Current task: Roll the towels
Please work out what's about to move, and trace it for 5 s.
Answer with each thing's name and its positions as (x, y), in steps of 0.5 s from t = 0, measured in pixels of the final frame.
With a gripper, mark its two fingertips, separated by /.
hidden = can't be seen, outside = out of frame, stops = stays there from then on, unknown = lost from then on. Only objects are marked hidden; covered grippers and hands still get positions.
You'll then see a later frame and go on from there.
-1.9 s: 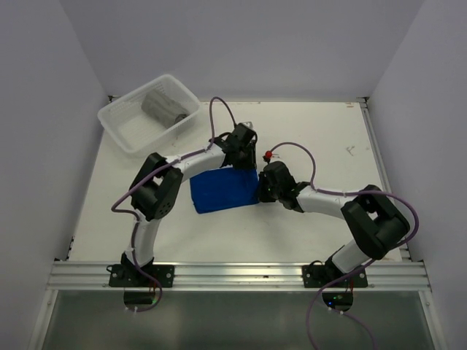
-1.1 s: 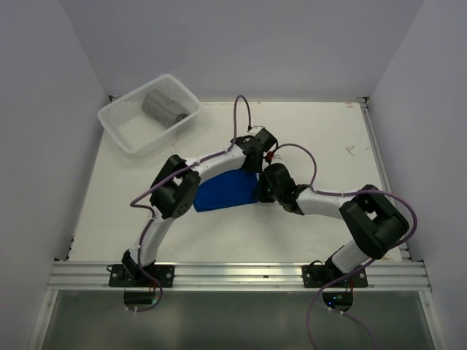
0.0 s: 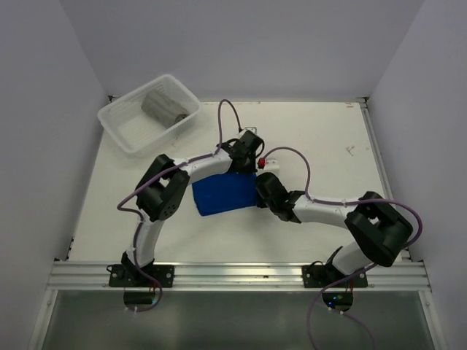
robot's left gripper: (250, 170)/(251, 171) (256, 172)/(257, 172) (254, 171)/(254, 170) (249, 172)/(250, 172) (245, 174)/(245, 174) (243, 175)/(244, 175) stops
robot's right gripper: (258, 195)/(260, 195) (265, 197)/(266, 197) (262, 198)/(264, 197) (258, 199)/(259, 198) (255, 200)/(256, 199) (252, 201)/(254, 199) (249, 202)/(258, 197) (255, 187)/(267, 185) (246, 193)/(256, 194) (248, 196)/(260, 196) (251, 198)/(254, 198)

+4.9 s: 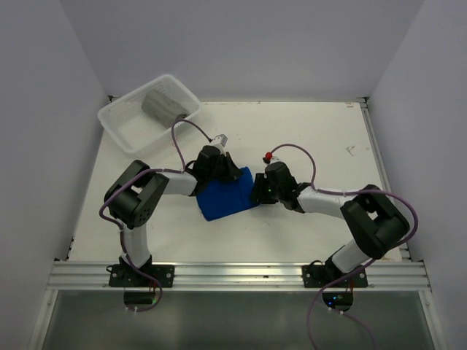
robot's left gripper: (241, 173)/(241, 173) (237, 173)/(242, 172) (230, 169)/(240, 166) (230, 170)/(240, 167) (230, 168)/(239, 164) (240, 168)/(246, 165) (243, 176)/(247, 174) (238, 178)/(242, 176) stops
robot's right gripper: (249, 197)/(256, 198) (250, 198)/(251, 198) (256, 197)/(257, 197) (254, 198)/(255, 197) (249, 197)/(250, 197) (248, 197)/(249, 196) (247, 197)/(248, 196) (246, 197)/(248, 196) (238, 202)/(251, 195) (241, 194)/(256, 191) (240, 187)/(252, 189)

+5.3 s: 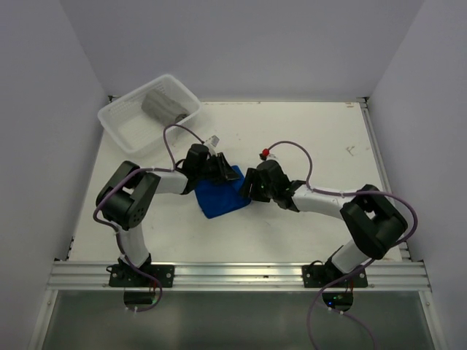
robot's left gripper: (235, 177)/(238, 176) (234, 178)/(238, 177) (233, 177)/(237, 175) (229, 173)/(233, 171) (230, 172)/(235, 170) (229, 180)/(233, 178) (229, 179)/(232, 178) (229, 179)/(232, 178) (229, 180)/(232, 178) (227, 179)/(231, 177) (221, 172)/(225, 171)
robot's right gripper: (239, 192)/(251, 195) (242, 197)/(246, 197) (241, 198)/(245, 197) (243, 200)/(247, 199) (236, 205)/(239, 202) (236, 205)/(240, 202) (228, 204)/(246, 195) (234, 195)/(248, 194) (238, 204)/(245, 204) (238, 204)/(241, 204) (246, 201)/(248, 200)

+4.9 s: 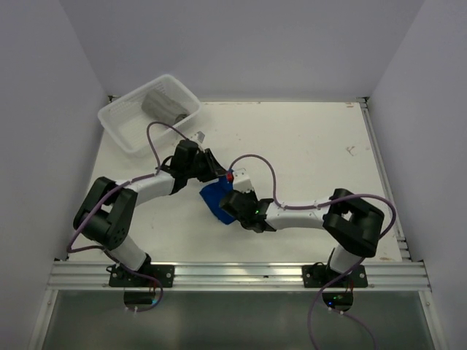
robot's left gripper: (223, 174)/(227, 172) (223, 173)/(228, 172) (225, 182)/(229, 180) (224, 182)/(228, 180) (224, 182)/(228, 181) (224, 183)/(228, 181) (220, 178)/(224, 177) (218, 175)/(223, 174) (222, 181)/(226, 179) (221, 186)/(226, 184) (219, 186)/(224, 185)
robot's right gripper: (246, 201)/(249, 200) (239, 208)/(241, 206) (238, 209)/(241, 207) (229, 206)/(244, 199) (236, 196)/(249, 196) (235, 204)/(242, 205) (240, 202)/(243, 201) (240, 201)/(243, 199) (235, 207)/(237, 205) (231, 210)/(238, 205) (228, 203)/(243, 198)

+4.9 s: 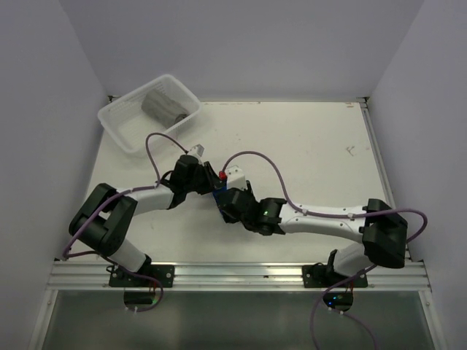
blue towel: (229, 200) (229, 201) (228, 201) (223, 203) (223, 202) (224, 203) (224, 205) (221, 206) (216, 205) (208, 205) (207, 206)
robot's left gripper: (220, 186)/(224, 184) (217, 188)/(221, 187) (214, 191)/(219, 189) (208, 194)/(216, 191) (209, 194)/(217, 191) (212, 197)/(219, 194) (210, 198)/(217, 196) (207, 201)/(215, 198) (194, 204)/(212, 197) (193, 208)/(212, 197) (194, 209)/(212, 197)
robot's right gripper: (226, 207)/(241, 200) (229, 209)/(244, 206) (233, 209)/(238, 208) (230, 213)/(235, 211) (227, 213)/(231, 211) (219, 218)/(234, 211) (227, 211)/(245, 207) (222, 216)/(232, 214) (218, 214)/(224, 213) (211, 215)/(217, 214) (209, 217)/(215, 215)

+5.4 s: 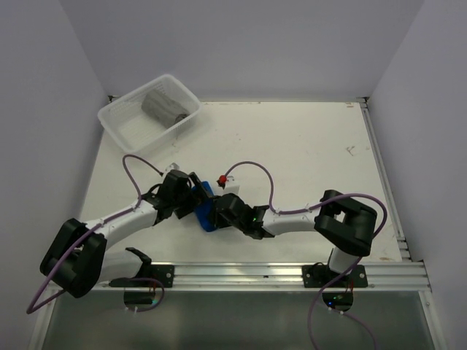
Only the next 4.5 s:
blue towel: (206, 207) (204, 210) (204, 210) (205, 210) (204, 199) (204, 188) (198, 176) (167, 153) (136, 131) (137, 134)
robot's left gripper: (193, 208)/(211, 195) (193, 206)/(211, 193) (194, 205)/(212, 195) (195, 206)/(211, 199) (201, 204)/(209, 201) (199, 193)/(207, 190) (193, 169)/(201, 166) (141, 114)/(149, 109) (120, 121)/(127, 116) (129, 135)/(138, 129)
robot's right gripper: (208, 217)/(214, 216) (206, 220)/(212, 218) (207, 219)/(212, 218) (208, 218)/(214, 217) (208, 214)/(220, 212) (219, 214)/(234, 211) (235, 211)/(252, 209) (239, 209)/(255, 207) (242, 207)/(259, 205) (246, 204)/(263, 203)

